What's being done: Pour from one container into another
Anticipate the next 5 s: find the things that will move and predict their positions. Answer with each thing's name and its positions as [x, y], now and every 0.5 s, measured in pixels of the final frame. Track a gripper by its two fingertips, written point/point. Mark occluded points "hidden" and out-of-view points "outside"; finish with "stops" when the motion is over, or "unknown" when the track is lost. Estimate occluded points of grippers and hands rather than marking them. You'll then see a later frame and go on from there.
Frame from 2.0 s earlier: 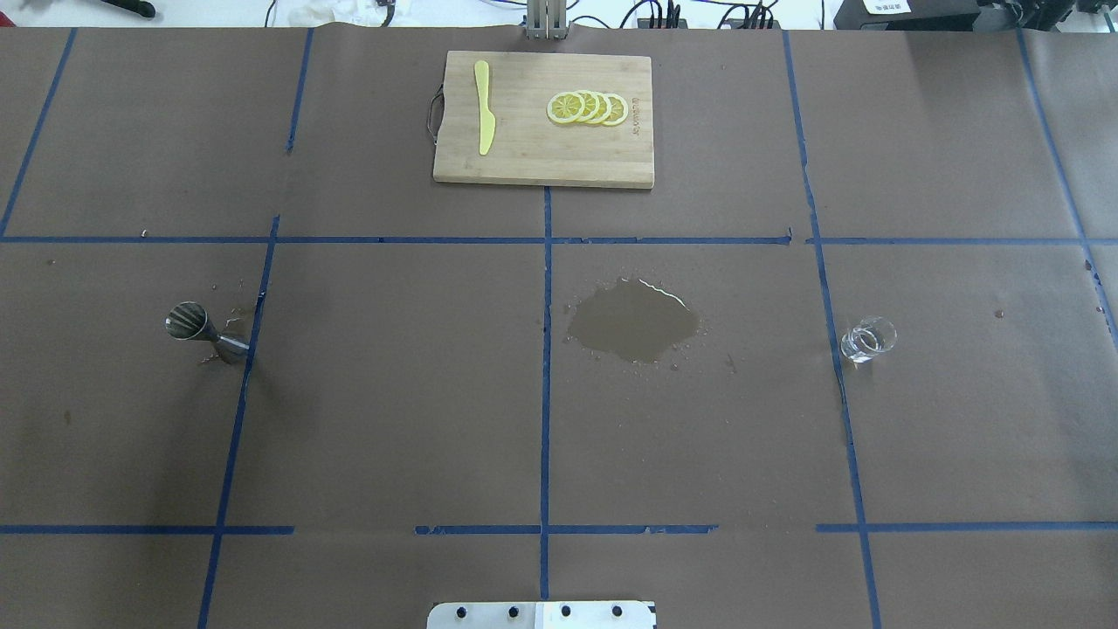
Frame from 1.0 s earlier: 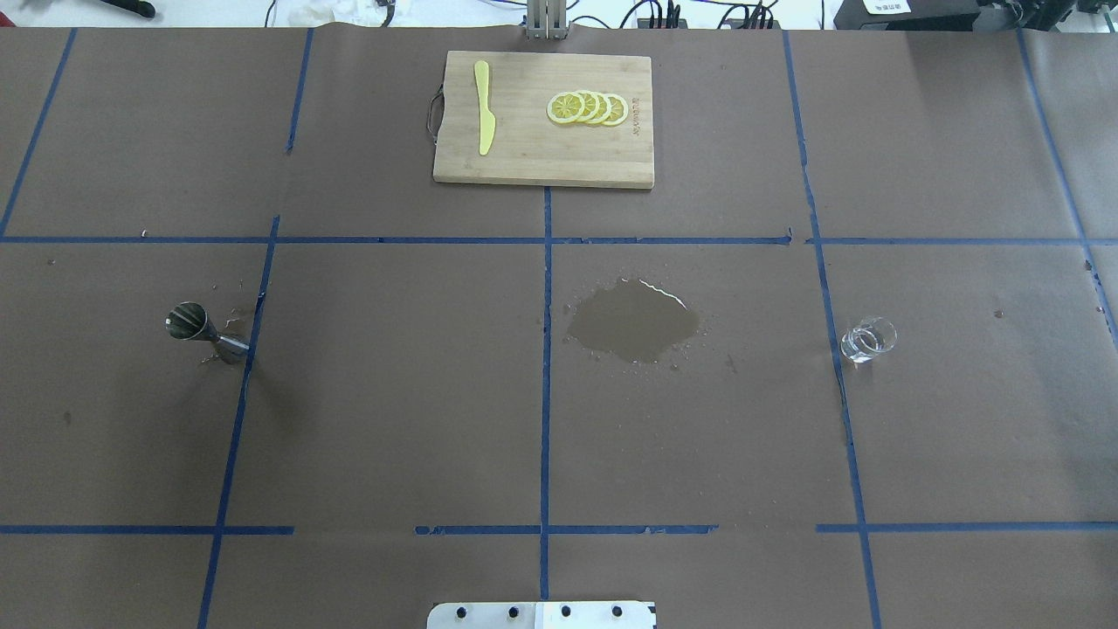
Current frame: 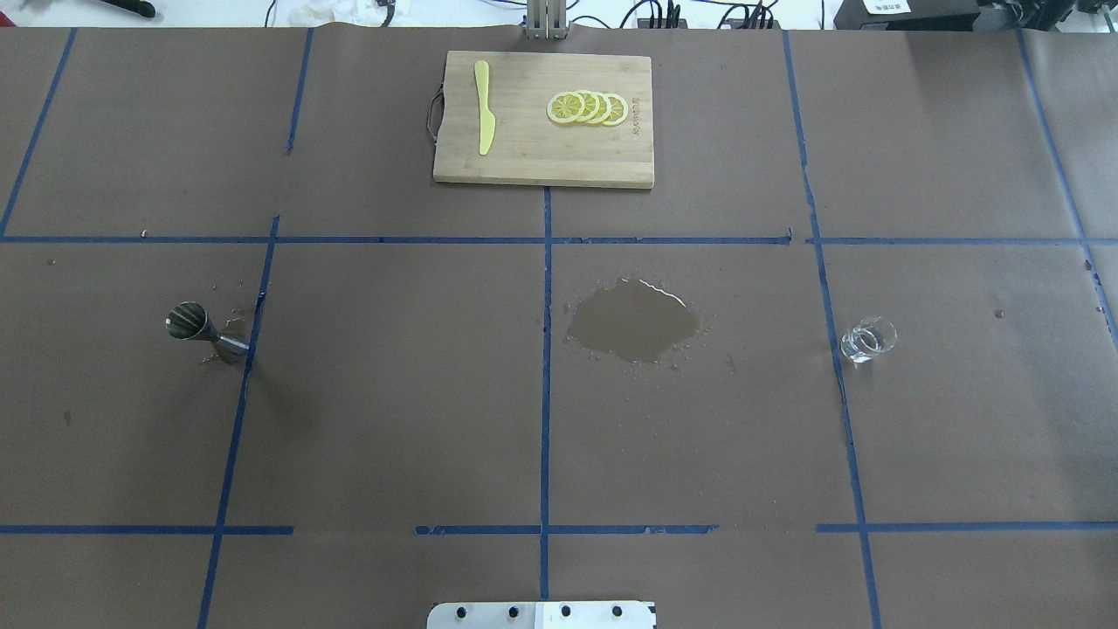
robot's left gripper: outside outside outside/[76, 143] [52, 257]/[138, 249] [102, 362]/[186, 343] [140, 398]/[217, 374] [174, 370]/[246, 352] [182, 355]/[250, 340] [197, 356]/[261, 342] [190, 343]/[249, 330] [179, 326]/[236, 314]

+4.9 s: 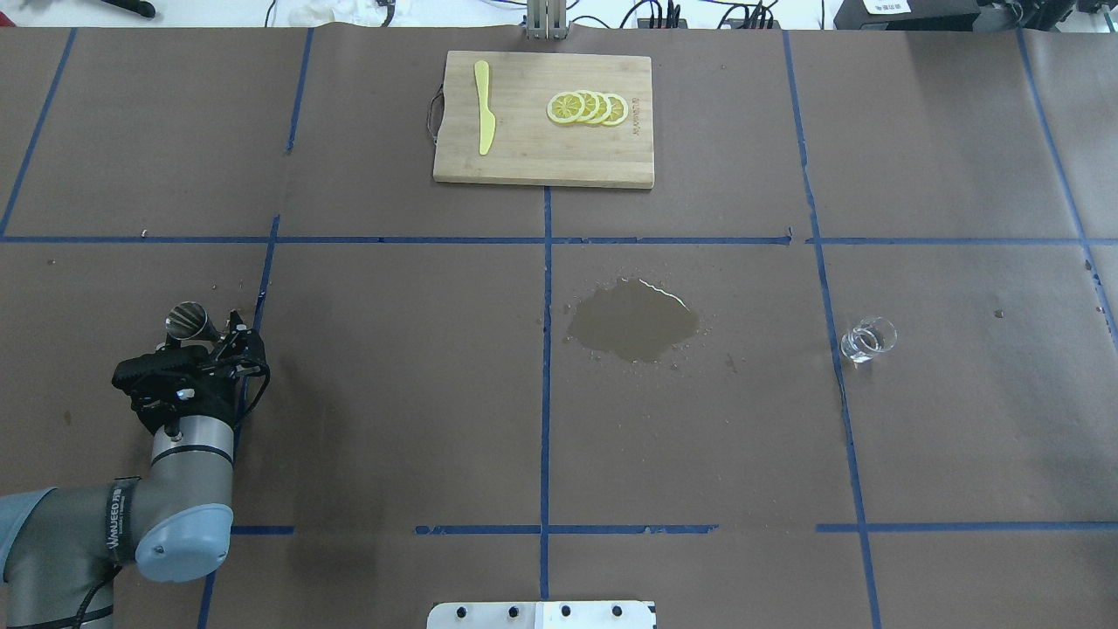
steel jigger: [206, 332] [206, 332] [206, 332] [209, 330] [211, 316] [221, 299] [253, 286] [294, 274] [331, 265] [348, 267] [363, 269]
robot's left gripper: [179, 328]/[237, 315] [187, 324]/[236, 313] [202, 320]/[235, 313] [203, 320]/[232, 313] [212, 308]/[228, 304] [223, 290]/[239, 286] [262, 278]/[279, 275] [307, 271]/[324, 271] [346, 254]/[363, 256] [373, 260]/[390, 263] [379, 262]/[396, 265]
robot's right gripper: outside outside outside outside outside outside [1033, 309]/[1101, 309] [974, 309]/[1038, 305] [952, 314]/[1018, 308] [922, 338]/[990, 332] [890, 366]/[956, 362]

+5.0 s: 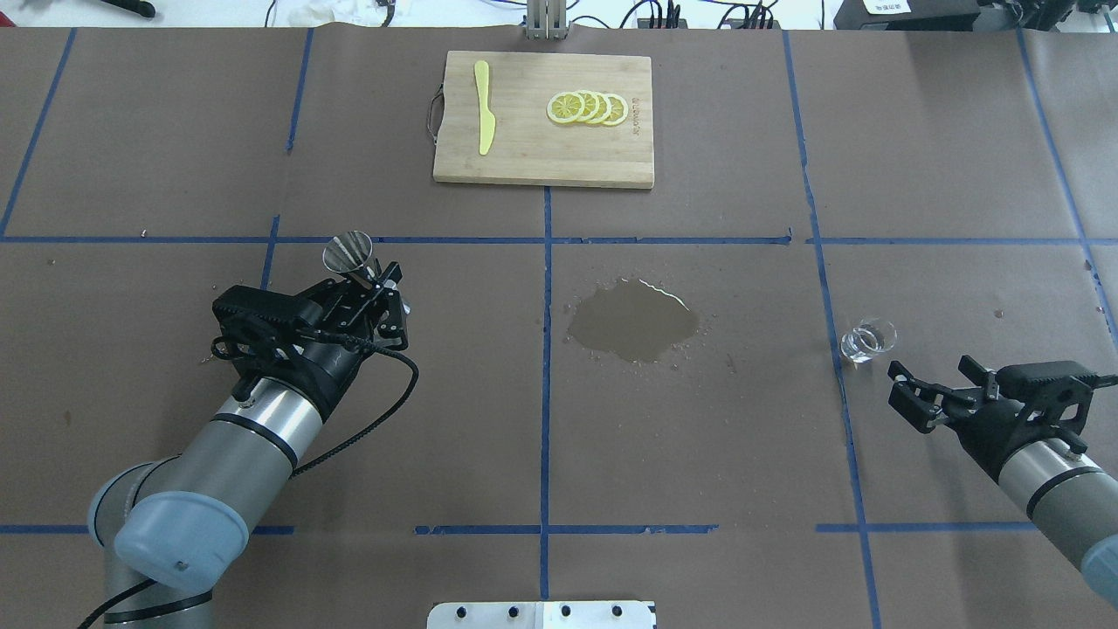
robot's right gripper: [890, 366]/[956, 362] [889, 367]/[955, 360] [847, 383]/[908, 368] [834, 381]/[894, 361] [838, 378]/[898, 357] [842, 366]/[903, 347] [824, 350]/[885, 333] [827, 339]/[888, 323] [835, 331]/[897, 317] stops

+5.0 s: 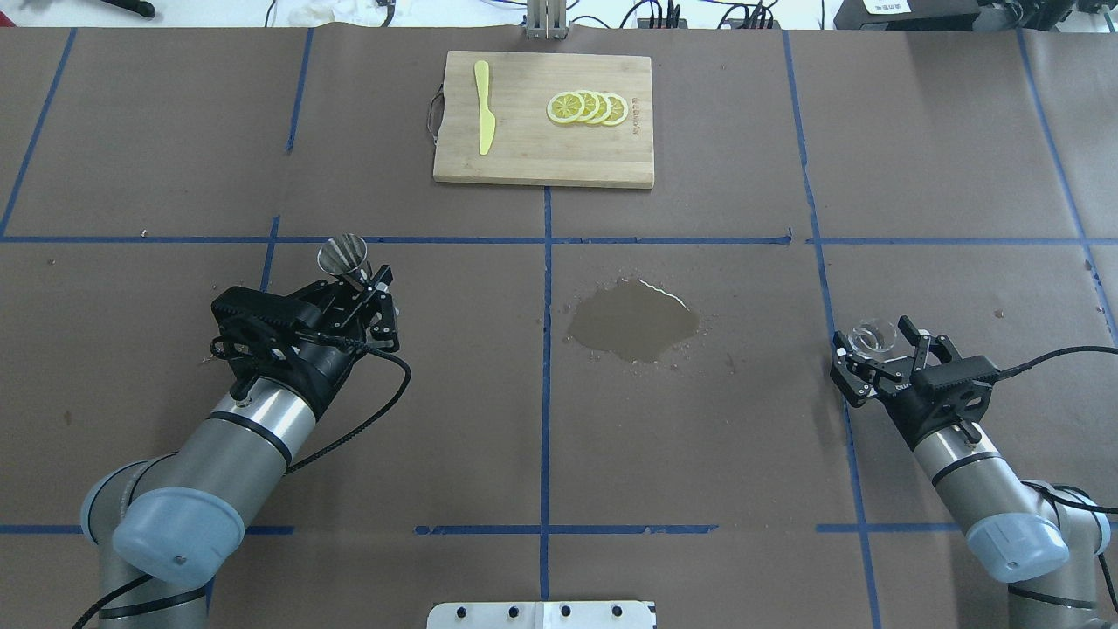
steel jigger: [356, 273] [356, 273] [357, 273] [375, 274] [392, 275] [410, 276] [439, 284] [479, 284] [520, 284] [561, 281] [582, 278]
small clear glass cup: [868, 339] [868, 339] [867, 338] [848, 315] [828, 291] [808, 268] [728, 245] [702, 236] [686, 230] [671, 221] [664, 215]
robot's left gripper: [371, 265]/[387, 269] [371, 265]/[387, 268] [371, 265]/[387, 268] [371, 265]/[387, 268] [376, 267]/[393, 270] [421, 268]/[437, 272] [449, 278]/[465, 282] [480, 287]/[496, 292] [514, 285]/[529, 293] [562, 280]/[576, 289] [581, 276]/[595, 286]
robot's right gripper: [835, 334]/[896, 320] [835, 333]/[888, 321] [839, 330]/[876, 321] [836, 327]/[868, 319] [827, 299]/[860, 289] [777, 270]/[809, 250] [689, 252]/[722, 226] [668, 246]/[701, 219] [662, 245]/[693, 214] [645, 236]/[676, 203] [639, 229]/[669, 193]

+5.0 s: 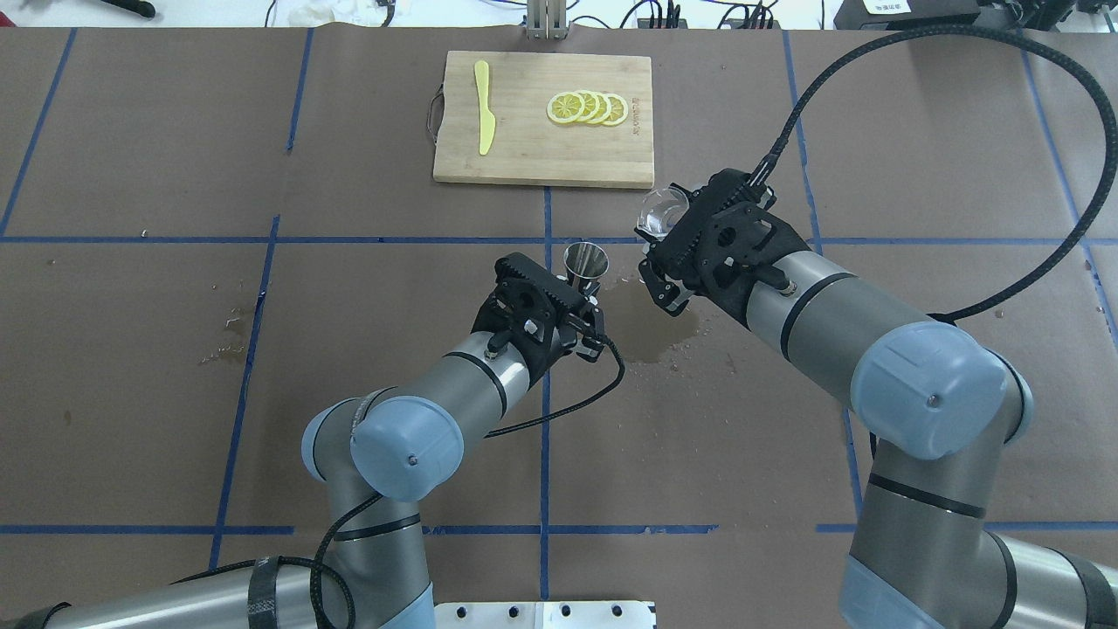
steel jigger: [583, 278] [594, 275] [605, 272] [608, 271] [608, 271] [608, 271] [608, 271] hidden hidden hidden hidden
small clear glass cup: [664, 215] [662, 216] [655, 216] [649, 213] [647, 214] stops
robot's left gripper: [582, 276]/[596, 285] [592, 273]/[605, 282] [603, 271]/[617, 280] stops
robot's right gripper: [639, 229]/[669, 193] [643, 234]/[671, 196] [636, 232]/[662, 193] [635, 230]/[659, 191] [634, 232]/[656, 192] [631, 225]/[651, 184] stops

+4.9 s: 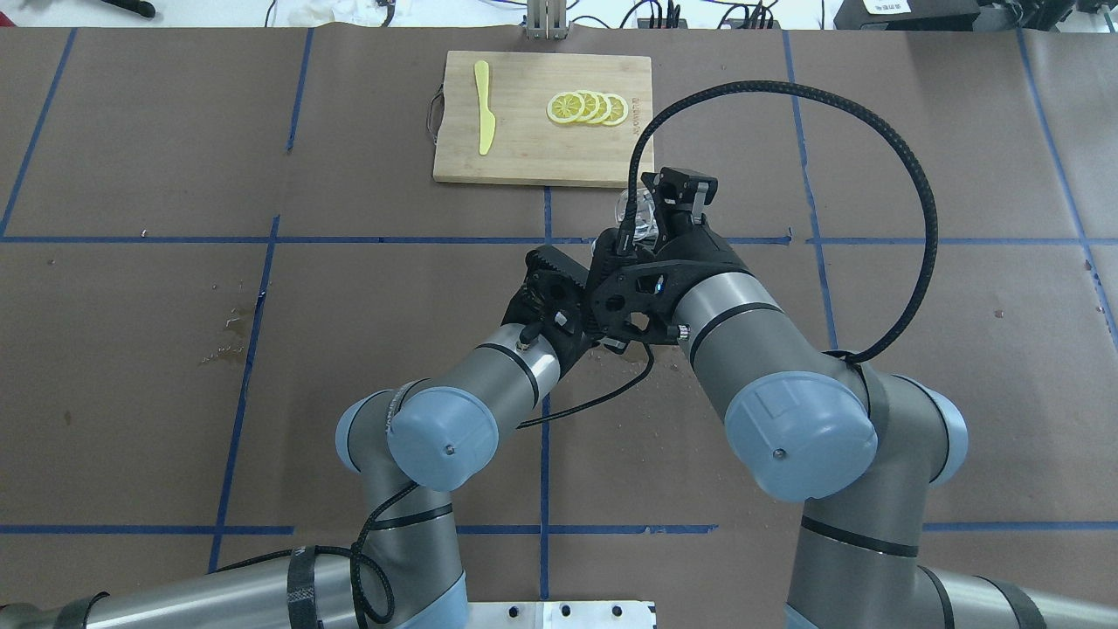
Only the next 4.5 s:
steel jigger: hidden hidden hidden hidden hidden hidden hidden [603, 243] [577, 229] [494, 202]
small clear glass cup: [639, 211] [639, 209] [639, 207] [636, 206] [632, 202] [628, 196] [634, 177] [653, 149] [698, 123] [755, 150]
robot's left gripper: [608, 268]/[622, 278] [608, 269]/[621, 278] [607, 270]/[620, 279] [606, 270]/[620, 279] [606, 269]/[620, 278] [607, 267]/[621, 276] [606, 263]/[620, 272] [605, 250]/[620, 259] [584, 229]/[599, 238] [508, 204]/[523, 210]
robot's right gripper: [633, 220]/[646, 179] [635, 218]/[647, 177] [636, 211]/[649, 170] [635, 210]/[647, 169] [629, 208]/[643, 167] [619, 205]/[639, 164] [622, 186]/[648, 145] [633, 157]/[670, 121] [669, 127]/[715, 103] [724, 150]/[771, 133]

